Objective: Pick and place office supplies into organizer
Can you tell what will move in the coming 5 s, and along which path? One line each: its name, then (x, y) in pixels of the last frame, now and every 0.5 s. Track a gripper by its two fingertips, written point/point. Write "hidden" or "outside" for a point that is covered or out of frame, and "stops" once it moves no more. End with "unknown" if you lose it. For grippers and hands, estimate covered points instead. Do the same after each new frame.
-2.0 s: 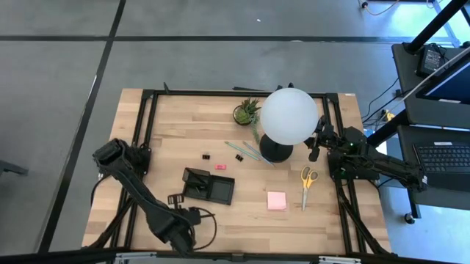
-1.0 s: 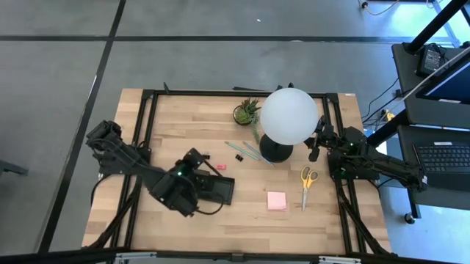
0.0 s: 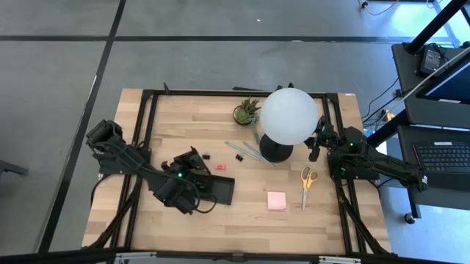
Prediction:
black pen: (205, 172) (197, 173) (195, 173) (195, 175) (195, 176) hidden hidden hidden hidden (193, 177) (193, 177)
robot's left gripper: (195, 150)/(194, 150) (188, 153)/(187, 153) (186, 150)/(185, 150) (190, 154)/(189, 154) (192, 158)/(191, 157) (193, 158)/(190, 158) (197, 161)/(194, 161) (190, 150)/(190, 153) (195, 133)/(197, 141) (206, 128)/(207, 136) (214, 128)/(214, 134)

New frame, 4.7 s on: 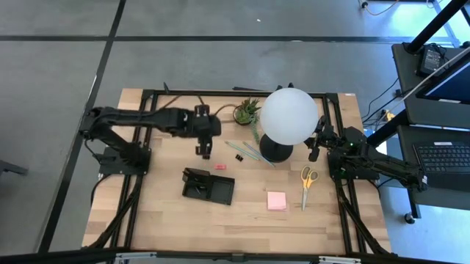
robot's left gripper: (213, 127)/(213, 134) (211, 137)/(210, 143) (208, 137)/(208, 143) (210, 148)/(209, 154) (209, 148)/(209, 154) (206, 149)/(206, 155) (203, 151)/(203, 157) (205, 152)/(205, 155) (206, 153)/(206, 154) (206, 150)/(206, 150) (208, 156)/(208, 156)

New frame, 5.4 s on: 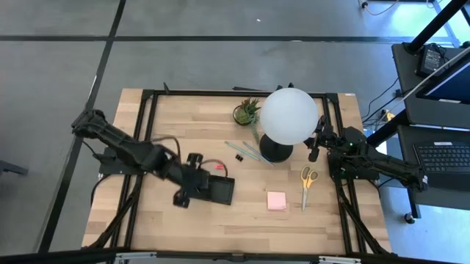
robot's left gripper: (203, 186)/(203, 186) (198, 193)/(198, 194) (195, 193)/(195, 194) (196, 193)/(195, 193) (197, 190)/(197, 191) (198, 189)/(197, 192) (201, 189)/(200, 192) (221, 164)/(220, 168) (240, 160)/(238, 168) (243, 154)/(242, 160) (244, 146)/(244, 153)

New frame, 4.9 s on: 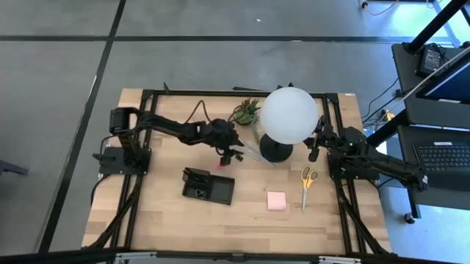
robot's left gripper: (244, 147)/(244, 153) (245, 150)/(245, 156) (244, 153)/(244, 158) (245, 155)/(244, 155) (244, 156)/(244, 156) (237, 169)/(237, 169) (220, 190)/(220, 190) (204, 192)/(204, 192) (199, 192)/(199, 192) (198, 192)/(198, 192) (200, 188)/(200, 191)

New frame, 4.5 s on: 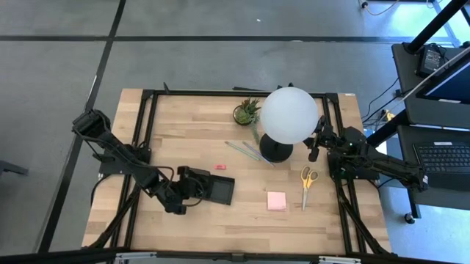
robot's left gripper: (198, 192)/(198, 192) (200, 188)/(200, 191) (211, 188)/(211, 193) (223, 173)/(223, 181) (224, 155)/(224, 162) (225, 151)/(224, 158) (224, 156)/(224, 162) (224, 161)/(223, 167) stops

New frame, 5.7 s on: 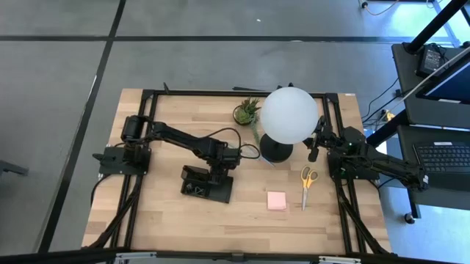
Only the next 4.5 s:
robot's left gripper: (222, 164)/(221, 168) (225, 164)/(224, 166) (224, 162)/(223, 165) (220, 175)/(219, 178) (212, 190)/(211, 193) (205, 188)/(205, 191) (195, 187)/(195, 190) (200, 181)/(201, 186) (201, 179)/(203, 183) (203, 185)/(205, 190)

